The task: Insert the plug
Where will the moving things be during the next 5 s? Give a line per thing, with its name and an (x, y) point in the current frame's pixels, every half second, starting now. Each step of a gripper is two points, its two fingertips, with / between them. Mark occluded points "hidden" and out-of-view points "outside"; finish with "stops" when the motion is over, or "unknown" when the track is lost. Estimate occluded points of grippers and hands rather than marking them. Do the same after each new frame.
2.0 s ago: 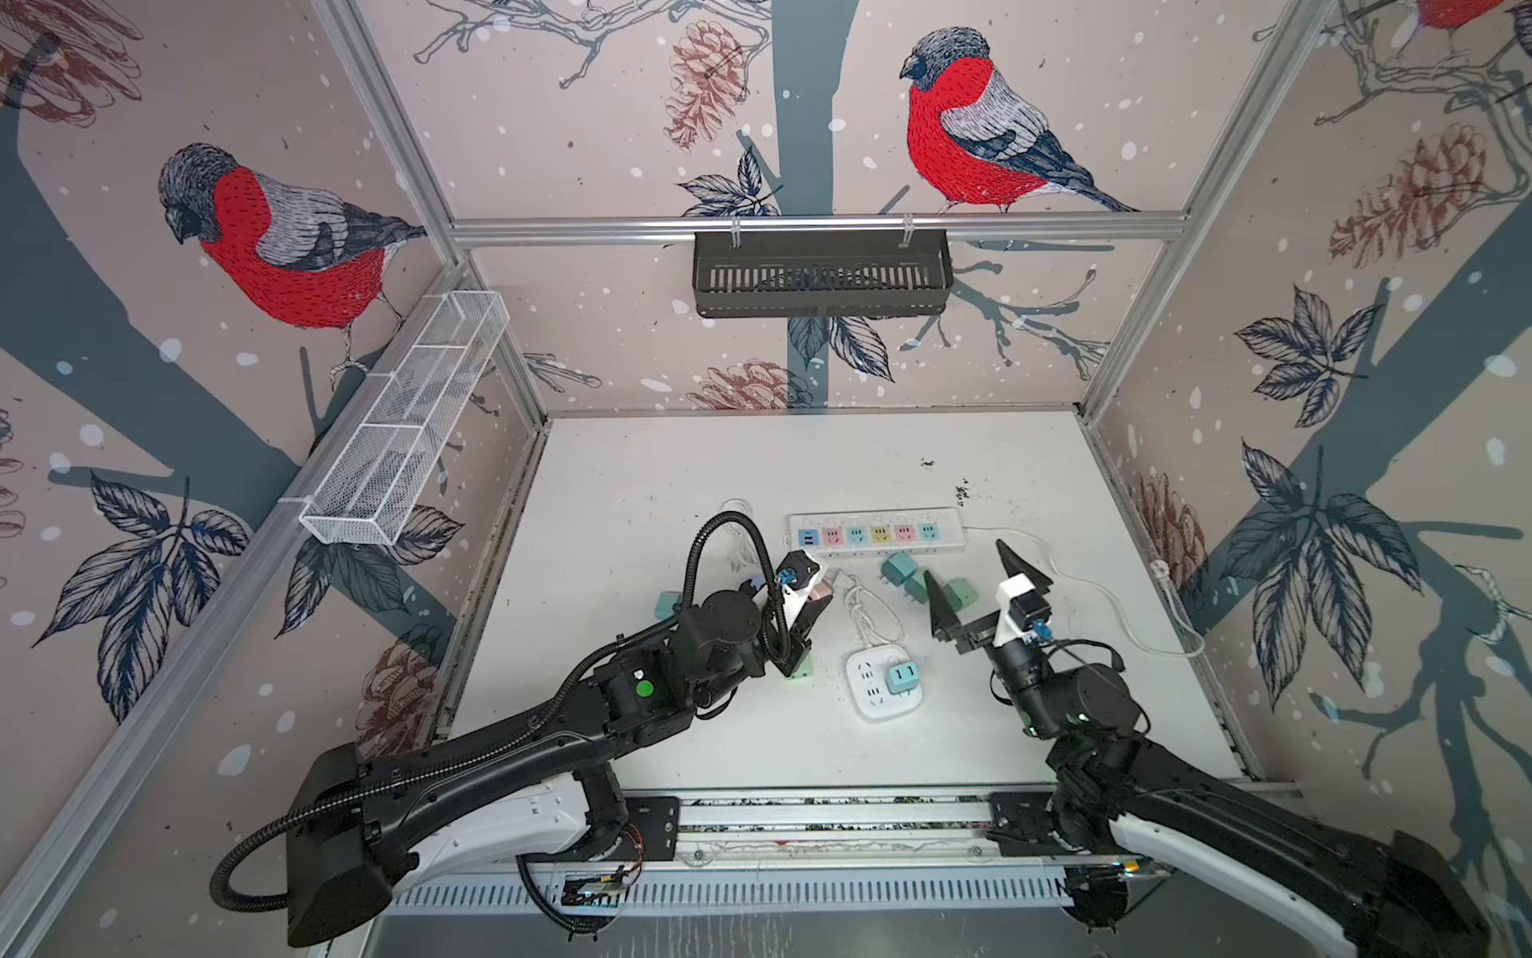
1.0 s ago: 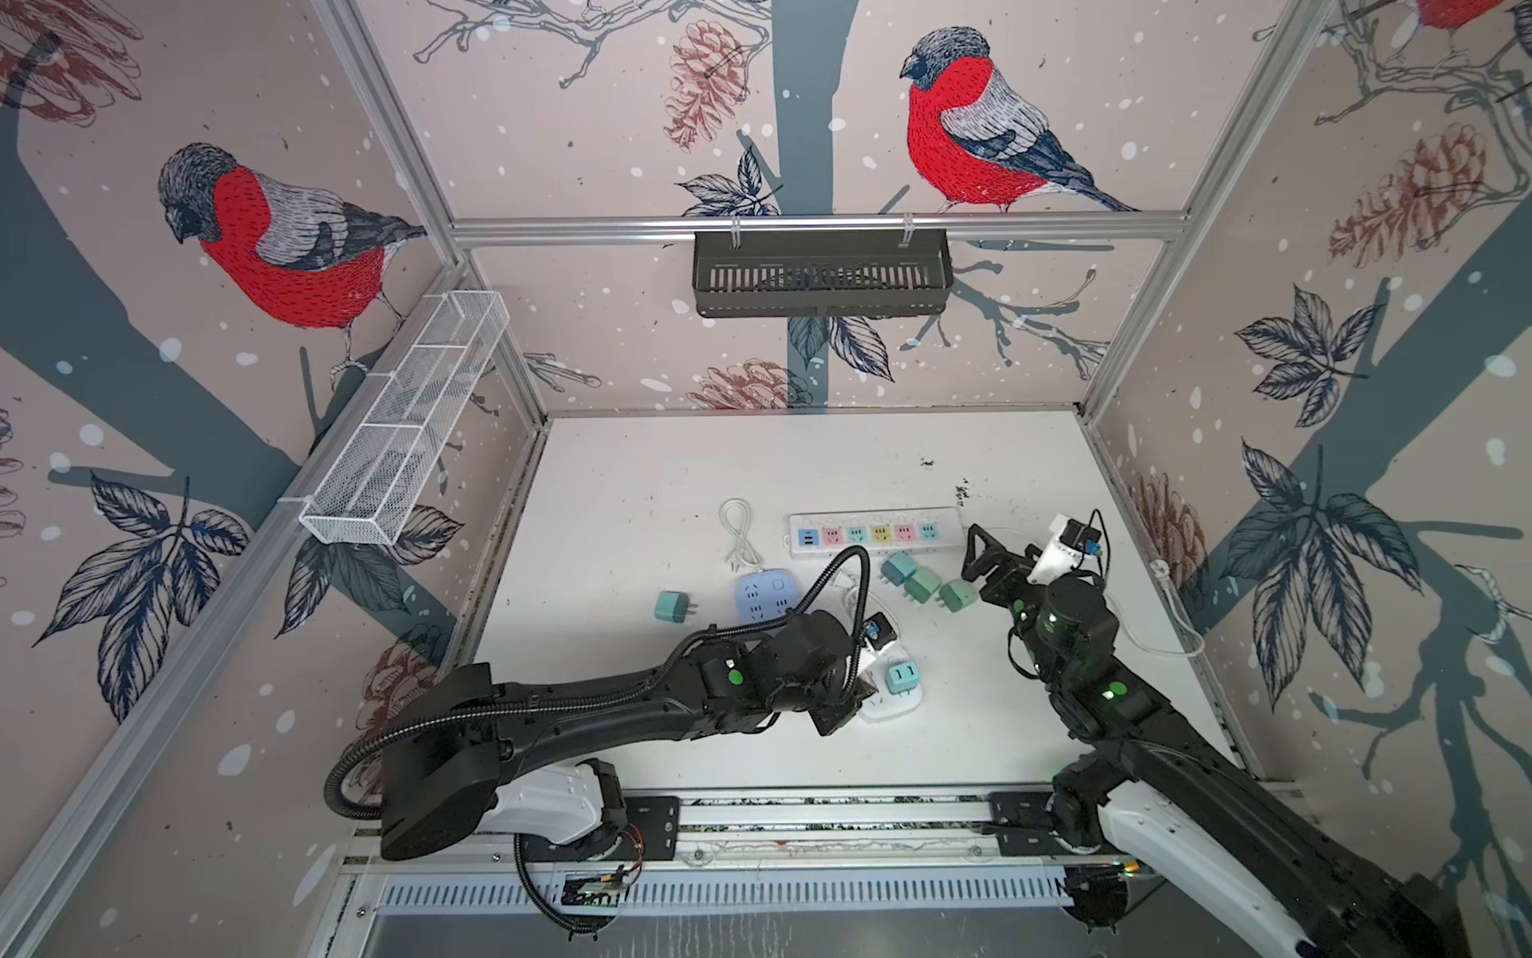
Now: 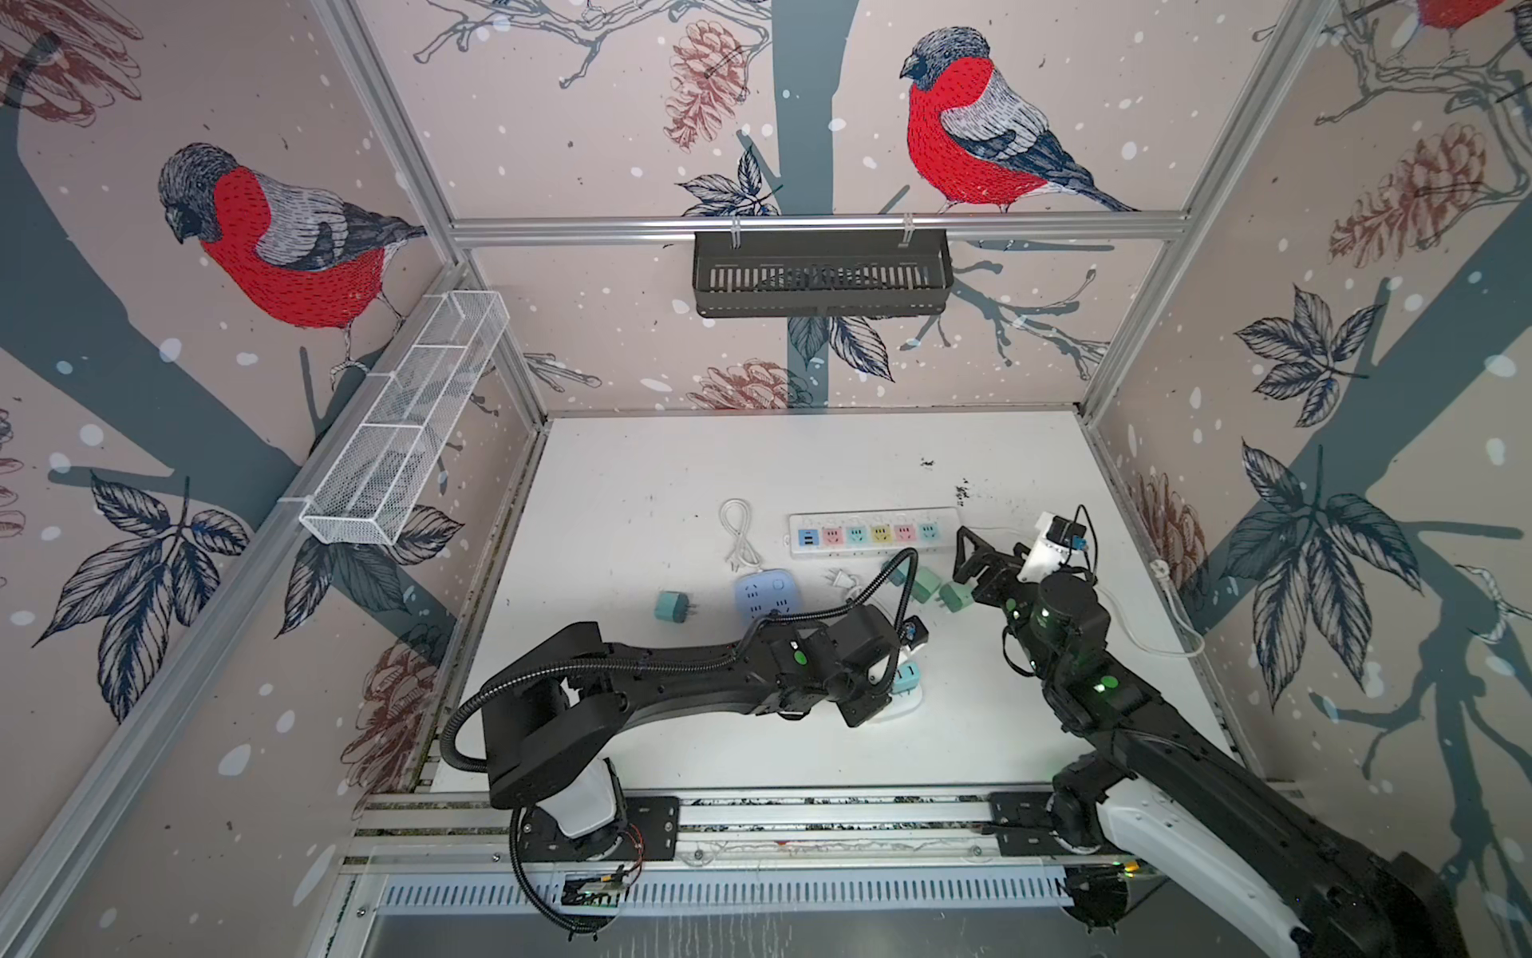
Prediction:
left gripper: (874, 675)/(883, 699) (876, 673)/(886, 699) (881, 673)/(892, 699) (881, 673)/(893, 699) (874, 653)/(909, 706) (802, 568)/(866, 611) (718, 516)/(789, 527) (627, 513)/(698, 506) (600, 521)/(674, 509) stops
right gripper: (960, 529)/(1020, 546) (958, 529)/(1017, 546) (958, 529)/(1017, 546) (960, 529)/(1020, 546) (962, 527)/(1022, 546) (979, 517)/(1039, 541) (953, 527)/(1005, 545) (864, 560)/(910, 567) (793, 629)/(827, 620) (773, 665)/(802, 648) (761, 669)/(790, 650)

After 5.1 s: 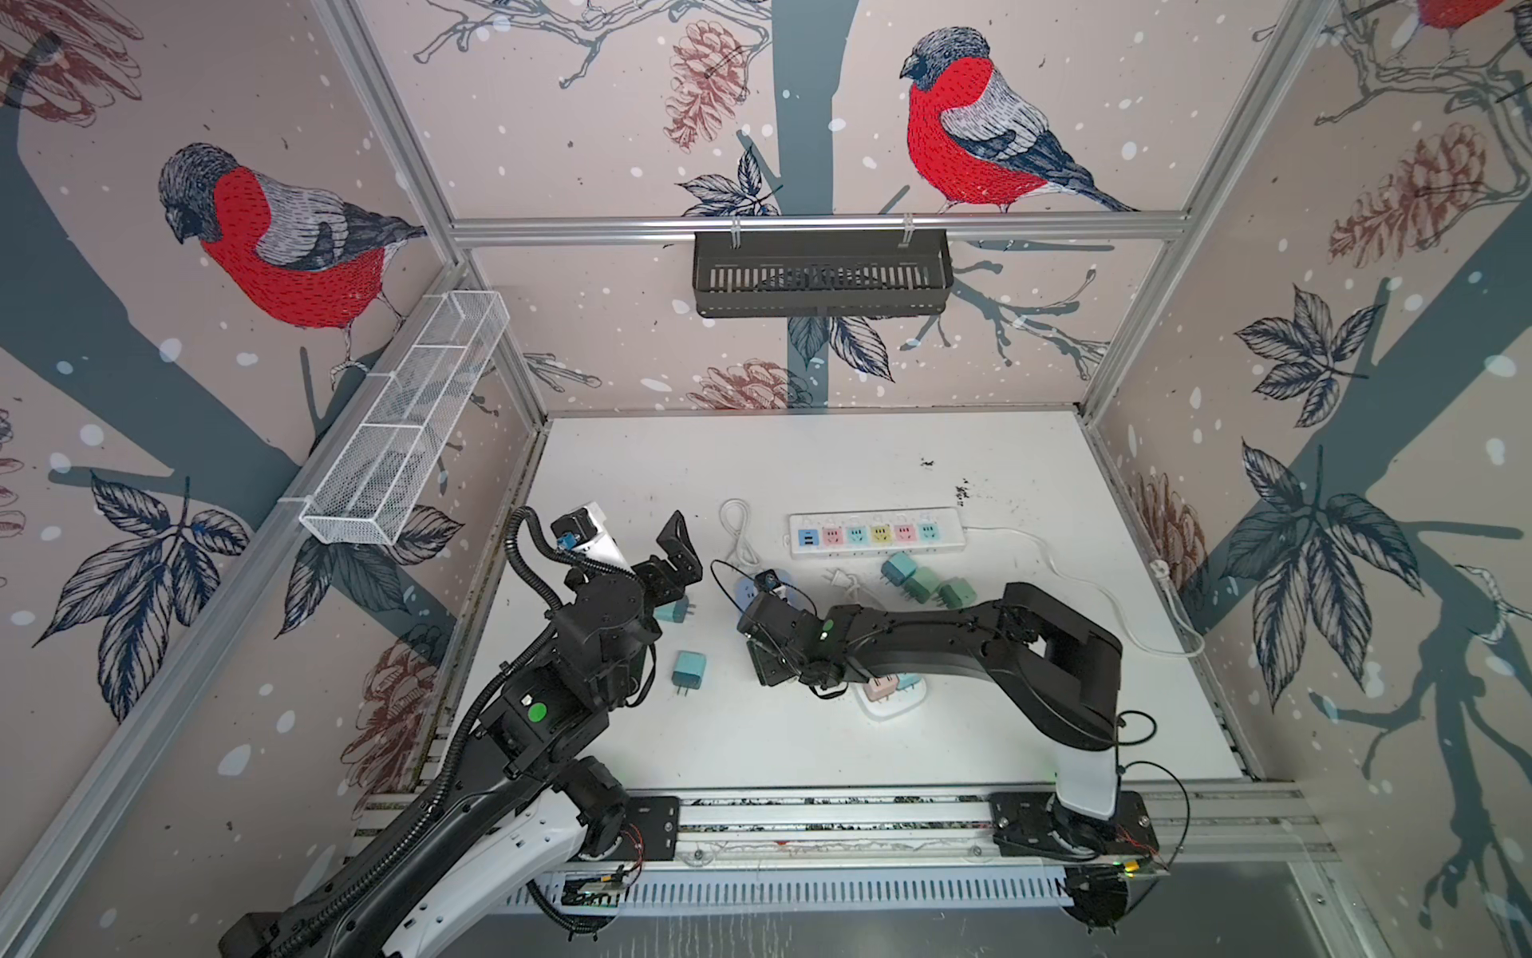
light green plug: hidden hidden hidden hidden (775, 659) (775, 659) hidden hidden hidden hidden (844, 568)
left gripper: (603, 522)/(677, 510) (591, 522)/(668, 508) (596, 522)/(670, 508) (598, 522)/(673, 510) (601, 522)/(675, 510) (598, 522)/(673, 510) (593, 522)/(670, 509) (591, 522)/(668, 508) (596, 522)/(673, 510) (610, 534)/(683, 522) (636, 542)/(705, 535)
right gripper: (759, 668)/(788, 649) (747, 695)/(775, 668) (757, 714)/(785, 685) (778, 695)/(797, 671) (780, 670)/(795, 644) (771, 670)/(788, 643) (758, 674)/(780, 651) (761, 678)/(780, 656) (759, 675)/(778, 656) (787, 622)/(810, 611) (832, 575)/(859, 570)

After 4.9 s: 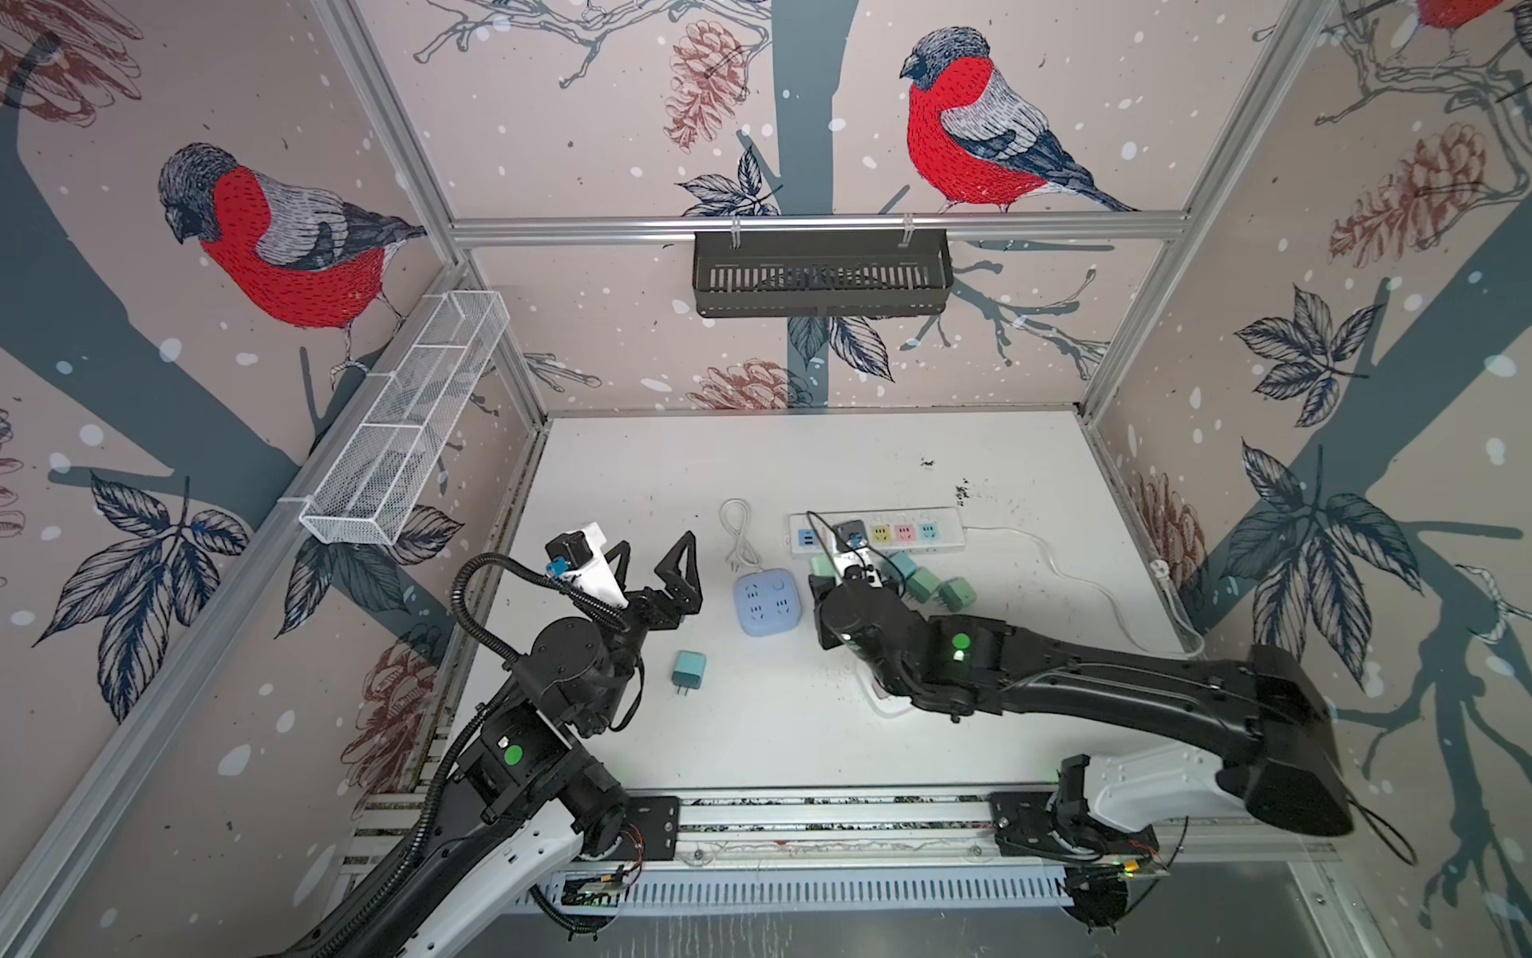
light green plug: (823, 570) (926, 560) (914, 589) (900, 601) (898, 603) (890, 604) (888, 604) (881, 601) (804, 568) hidden hidden
left gripper: (622, 544)/(692, 532) (689, 534)/(757, 546) (766, 551)/(816, 577) (835, 572)/(874, 606) (857, 578)/(892, 610) (871, 583)/(901, 613) (878, 592)/(907, 616) (874, 589)/(900, 608) (800, 558)/(823, 570) (775, 589)/(792, 604) (773, 606)/(790, 623)
right gripper: (812, 577)/(838, 572) (912, 565)/(943, 560) (900, 601)/(931, 582) (886, 616)/(917, 594) (886, 620)/(913, 596) (878, 622)/(902, 596) (876, 623)/(900, 596) (866, 637)/(912, 582) (895, 604)/(960, 558) stops

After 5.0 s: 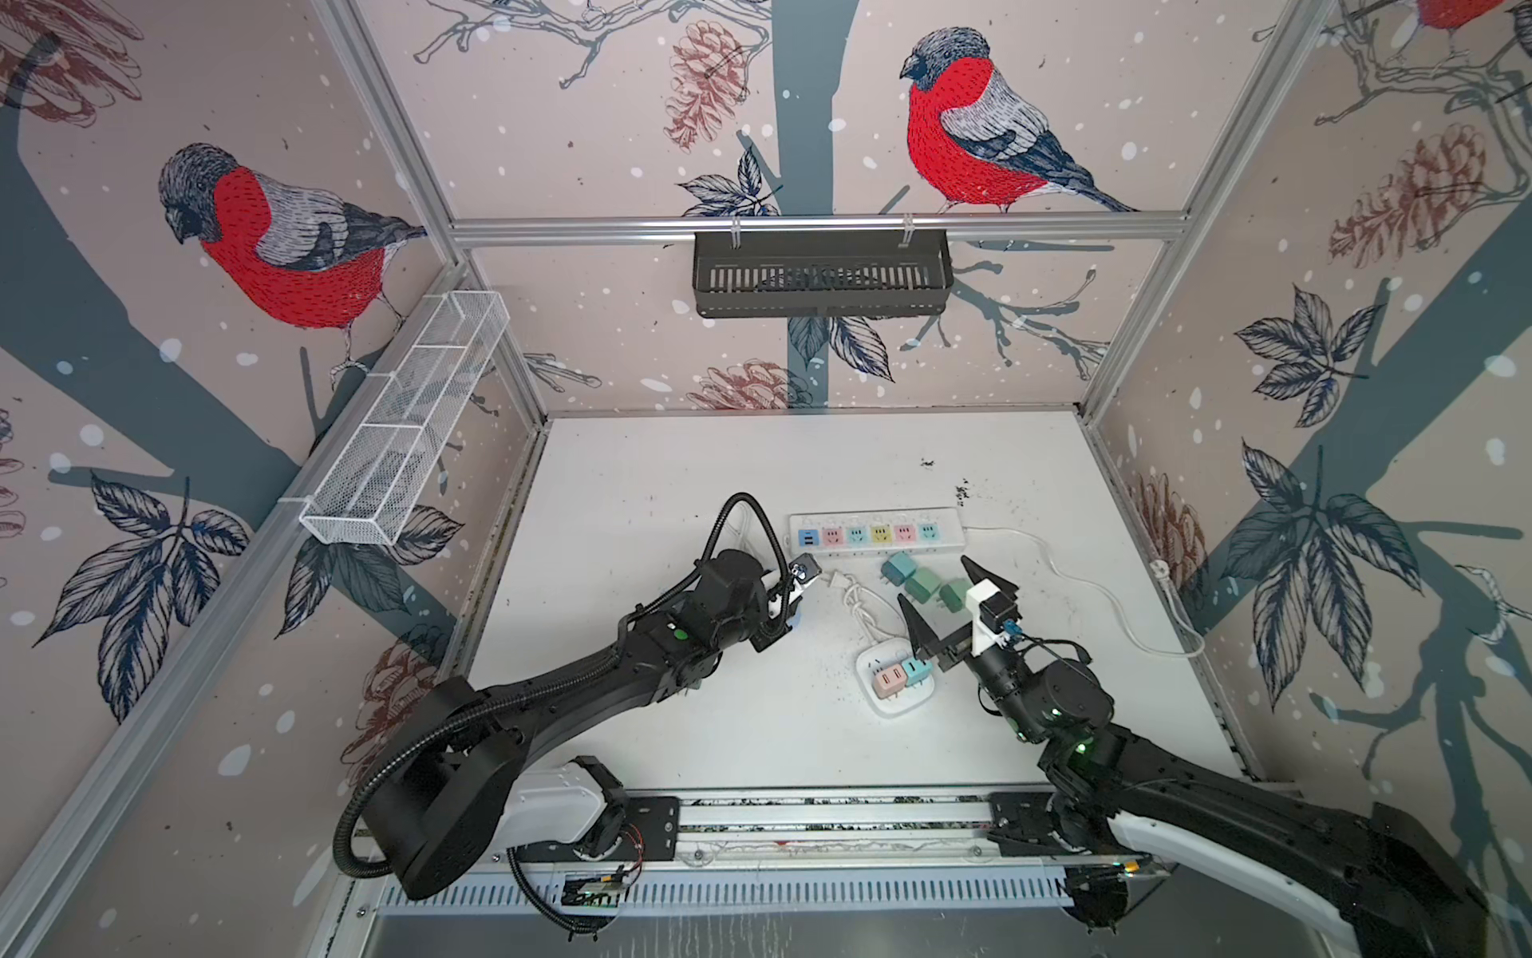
left gripper: (773, 606)/(790, 623) (773, 609)/(788, 626) (775, 610)/(789, 627) (780, 605)/(795, 622) (788, 592)/(804, 609) (778, 593)/(796, 610) (783, 590)/(801, 607) stops
right gripper: (900, 594)/(962, 556) (903, 589)/(966, 554) (905, 587)/(966, 553) (904, 586)/(964, 553) (903, 584)/(962, 553) (903, 584)/(962, 553) (903, 584)/(962, 553) (903, 584)/(962, 553) (900, 587)/(960, 553) (929, 549)/(991, 544) (947, 533)/(1007, 544)

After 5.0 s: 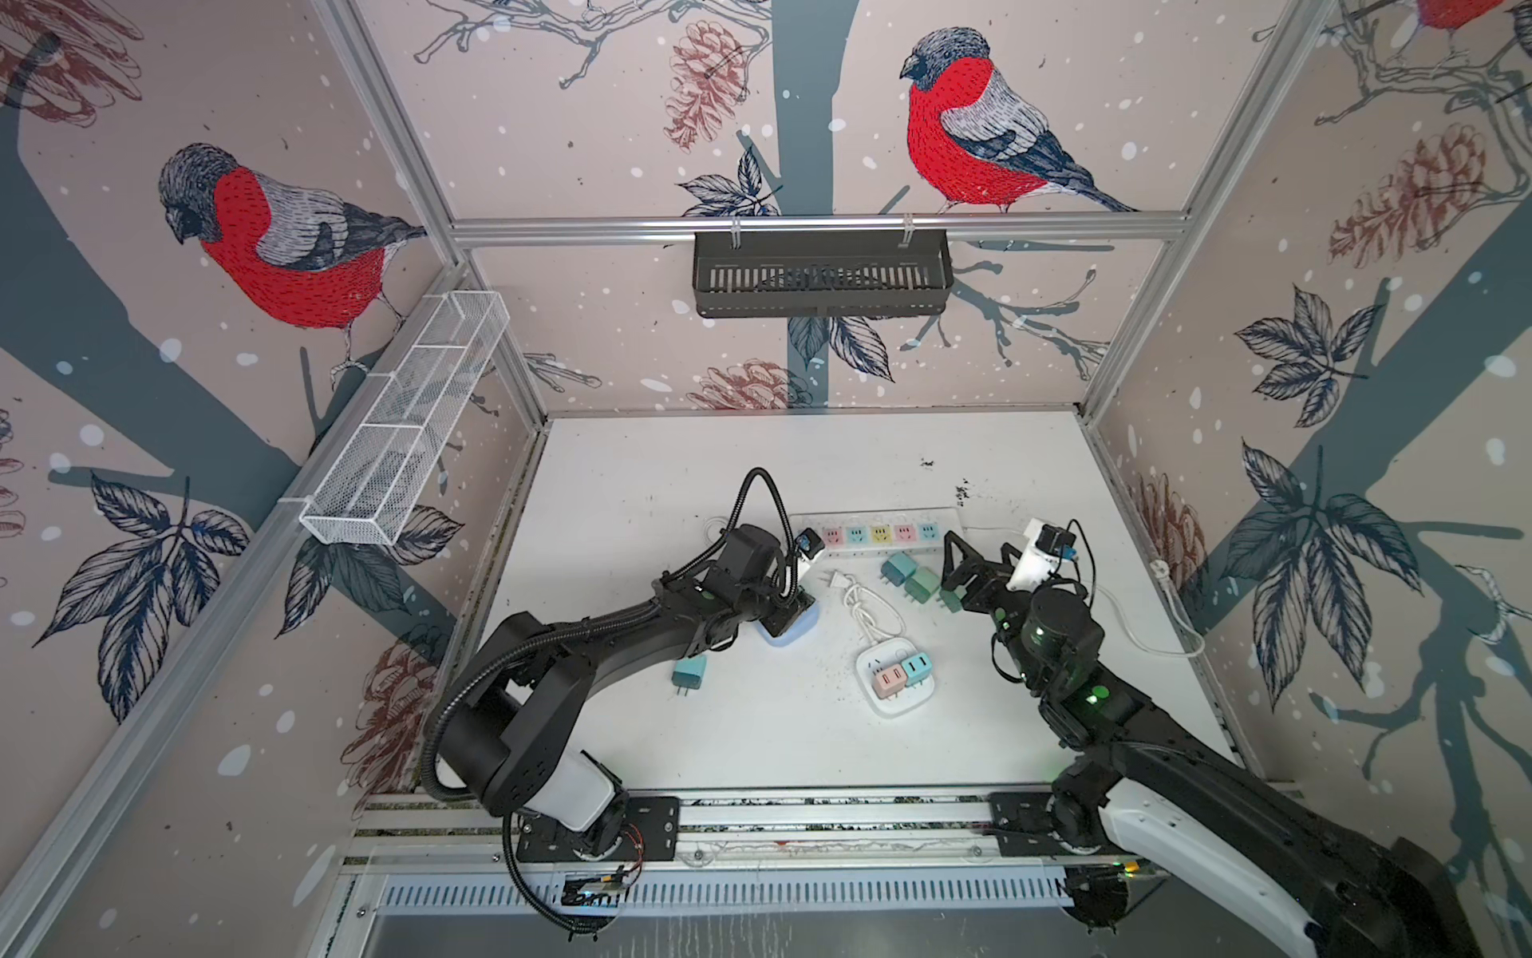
teal plug: (689, 671) (689, 671) (689, 671) (689, 671) (689, 671) hidden hidden hidden hidden hidden (924, 524)
left gripper: (788, 587)/(812, 604) (764, 564)/(815, 596) (664, 543)/(730, 552) (552, 557)/(629, 527) (498, 557)/(582, 537) (477, 567)/(565, 544) (477, 569)/(564, 546) (484, 564)/(568, 546) (492, 556)/(581, 539) (510, 540)/(606, 523) (562, 535)/(644, 518)
right gripper: (948, 532)/(1008, 544) (925, 539)/(984, 545) (830, 585)/(884, 568) (738, 643)/(784, 620) (694, 670)/(728, 647) (676, 681)/(701, 657) (674, 684)/(697, 662) (675, 685)/(697, 663) (689, 669)/(712, 653) (785, 592)/(815, 585) (906, 528)/(943, 525)

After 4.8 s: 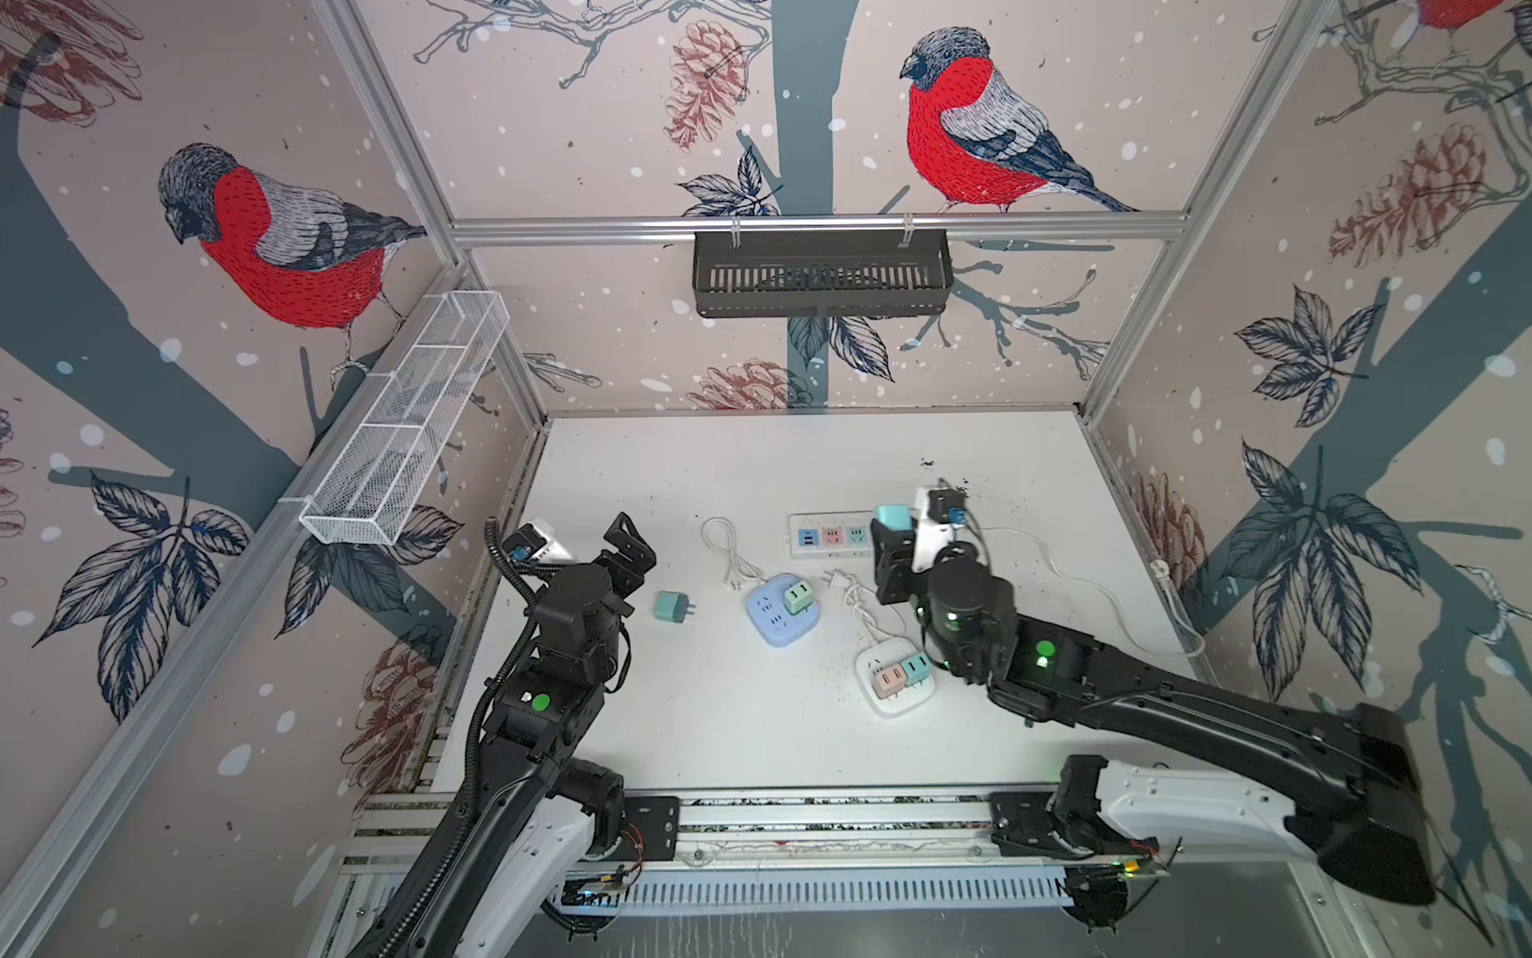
teal plug: (893, 520) (960, 529) (905, 572) (867, 605) (862, 617) (866, 623) (868, 621) (871, 618) (838, 599) hidden hidden
left gripper: (527, 529)/(622, 513) (603, 541)/(668, 525) (692, 547)/(744, 565) (769, 558)/(810, 603) (820, 581)/(854, 637) (845, 589)/(866, 644) (853, 597)/(876, 635) (859, 604)/(881, 627) (833, 587)/(857, 604) (768, 589)/(788, 596) (768, 589)/(785, 604)
right gripper: (876, 525)/(912, 520) (941, 532)/(979, 532) (889, 582)/(923, 566) (854, 620)/(883, 593) (852, 634)/(874, 603) (857, 639)/(878, 606) (859, 639)/(880, 606) (862, 642)/(881, 601) (864, 627)/(917, 577) (898, 596)/(955, 556) (912, 575)/(969, 546)

